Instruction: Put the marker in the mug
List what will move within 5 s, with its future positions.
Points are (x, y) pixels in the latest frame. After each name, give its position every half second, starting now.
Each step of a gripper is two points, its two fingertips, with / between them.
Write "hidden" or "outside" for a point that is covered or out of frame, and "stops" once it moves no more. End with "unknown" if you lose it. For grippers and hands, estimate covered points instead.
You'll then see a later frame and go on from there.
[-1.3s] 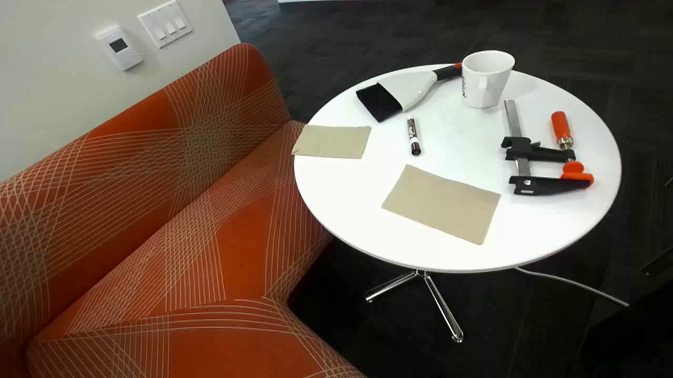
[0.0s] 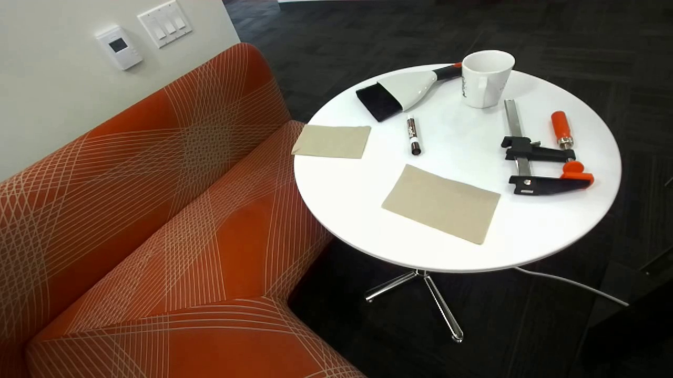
black and white marker: (413, 136) (413, 136) (413, 136) (413, 136) (413, 136) (413, 136) (413, 136) (413, 136) (412, 135) (412, 118) (416, 75)
gripper: outside outside outside/(418, 8) (480, 1)/(418, 14) (474, 36)/(416, 49) (457, 83)/(407, 92) (442, 107)/(398, 114) (434, 118)/(394, 126) (419, 128)/(403, 131) (411, 118)/(403, 119) (411, 69)/(402, 70)

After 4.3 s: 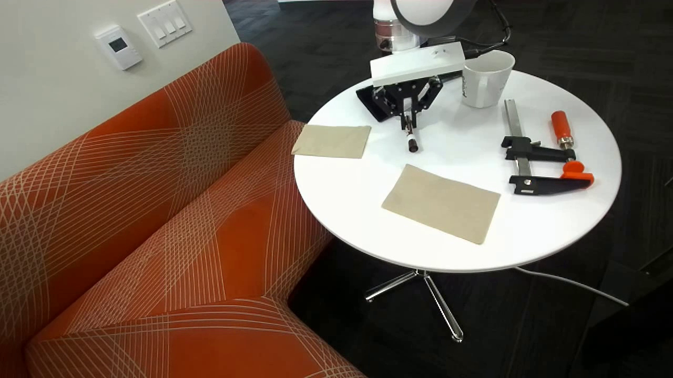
black and white marker: (410, 132) (415, 89) (420, 46) (438, 21) (452, 9) (467, 24) (480, 37) (488, 48) (490, 57) (491, 62) (491, 68)
gripper: (413, 126)/(405, 127) (408, 87)/(399, 88) (425, 32)/(415, 34) outside outside outside/(472, 0) (495, 9)/(484, 9) (502, 19)/(492, 19) (501, 40)/(491, 41) (513, 42)/(478, 45) (517, 20)/(467, 21)

